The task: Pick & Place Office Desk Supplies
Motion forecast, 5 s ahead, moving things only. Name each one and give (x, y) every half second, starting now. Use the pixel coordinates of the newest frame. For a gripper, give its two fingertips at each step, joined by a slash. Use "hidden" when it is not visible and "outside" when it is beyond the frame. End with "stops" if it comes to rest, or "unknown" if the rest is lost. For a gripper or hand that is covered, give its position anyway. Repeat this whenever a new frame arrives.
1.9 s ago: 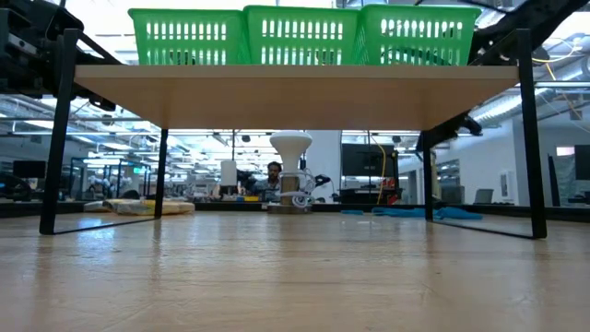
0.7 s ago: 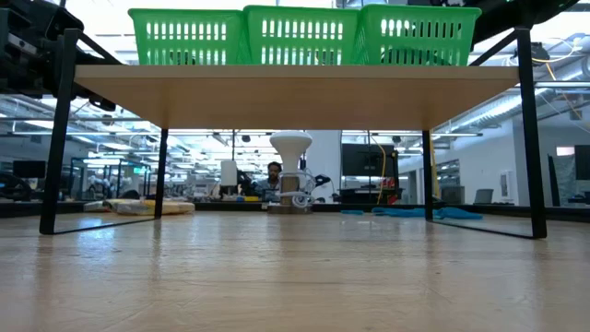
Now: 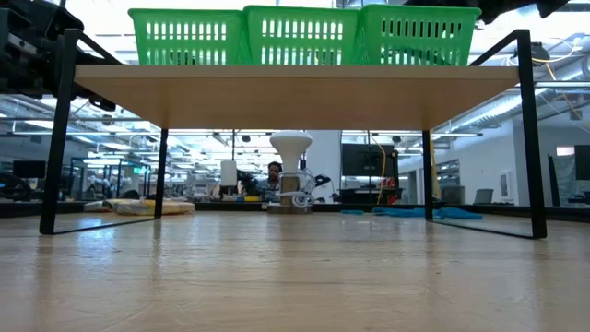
blue plastic tool: (384, 13) (385, 6) (385, 6) (397, 38) (404, 57) stops
robot's right gripper: (380, 28)/(380, 28) (399, 11)/(399, 11) (400, 9)/(399, 12) (405, 5)/(398, 17) (424, 53)/(428, 56) (442, 142)/(448, 143) (444, 190)/(450, 191) (444, 205)/(449, 205) (445, 209)/(450, 209) (441, 205)/(446, 204) (443, 206)/(448, 205)

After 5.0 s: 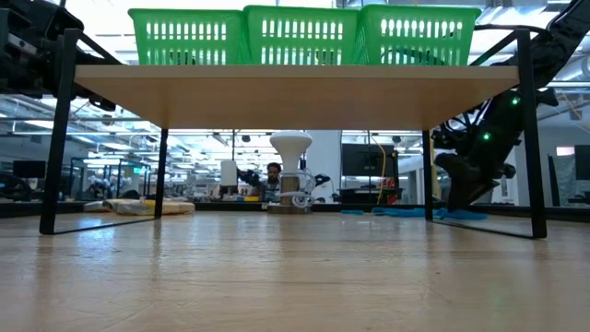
blue plastic tool: (464, 214) (466, 214) (455, 206) (433, 175) (413, 131) (406, 86) (400, 40) (394, 9) (393, 38) (396, 53) (396, 55)
robot's right gripper: (443, 206)/(448, 205) (446, 205)/(446, 205) (431, 193)/(431, 193) (407, 151)/(407, 151) (398, 115)/(398, 115) (382, 63)/(382, 63) outside outside outside/(399, 5) (400, 17)/(398, 29) (418, 85)/(425, 87)

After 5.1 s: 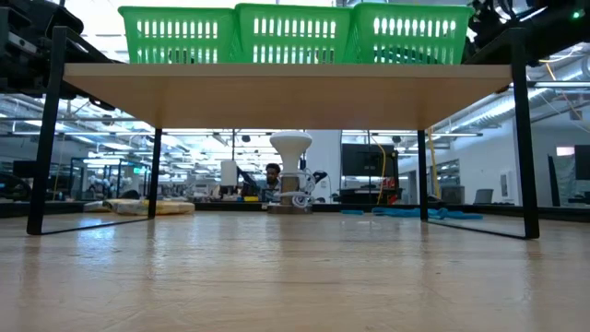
robot's right gripper: (423, 90)/(430, 92) (443, 151)/(450, 152) (446, 178)/(449, 180) (436, 170)/(437, 171) (424, 177)/(426, 178) (415, 185)/(418, 186) (410, 190)/(415, 190) (405, 186)/(406, 186) (406, 188)/(407, 188) (412, 195)/(412, 195) (417, 201)/(417, 200)

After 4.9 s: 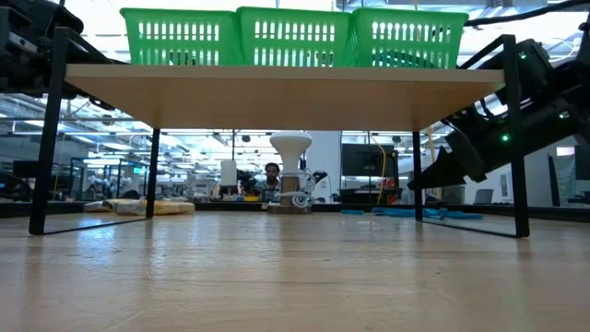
robot's right gripper: (415, 198)/(415, 198) (422, 202)/(422, 202) (424, 211)/(426, 210) (430, 205)/(433, 203) (435, 182)/(439, 181) (440, 202)/(447, 202) (437, 192)/(444, 192) (439, 206)/(446, 206) (435, 211)/(441, 211) (441, 209)/(448, 207) (448, 213)/(451, 212)

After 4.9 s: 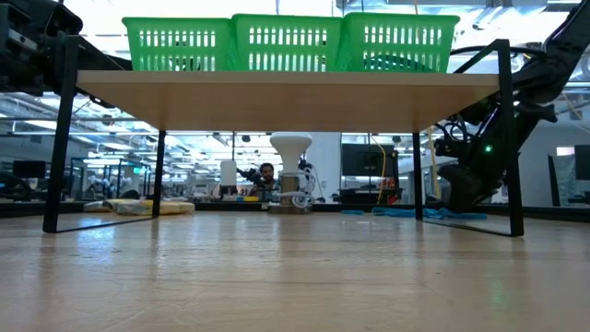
blue plastic tool: (466, 216) (462, 214) (440, 180) hidden (383, 18) (386, 15) (392, 10) (390, 42) (389, 60) stops
robot's right gripper: (446, 213)/(451, 212) (445, 208)/(446, 208) (425, 172)/(425, 172) (407, 114)/(407, 114) (386, 44)/(386, 44) (385, 5)/(385, 5) (389, 0)/(389, 0) (381, 11)/(378, 19) (386, 2)/(383, 15) (410, 90)/(416, 94) (435, 160)/(443, 163)

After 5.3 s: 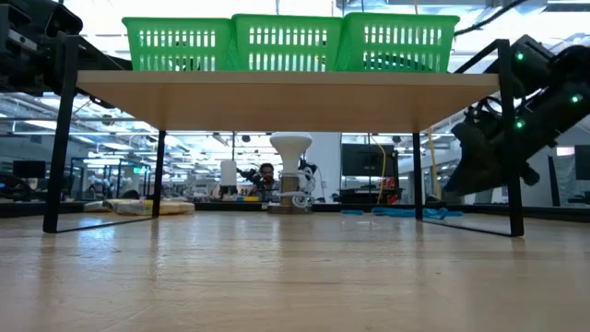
blue plastic tool: (439, 214) (439, 214) (439, 214) (440, 215) (442, 216) (434, 200) (423, 169) hidden hidden (377, 33) (360, 14)
robot's right gripper: (441, 185)/(450, 189) (438, 198)/(448, 202) (429, 206)/(444, 210) (434, 211)/(444, 214) (438, 213)/(442, 214) (436, 209)/(436, 209) (417, 163)/(417, 163) (410, 122)/(410, 122) (399, 75)/(399, 75) (380, 40)/(380, 40) (385, 25)/(385, 25)

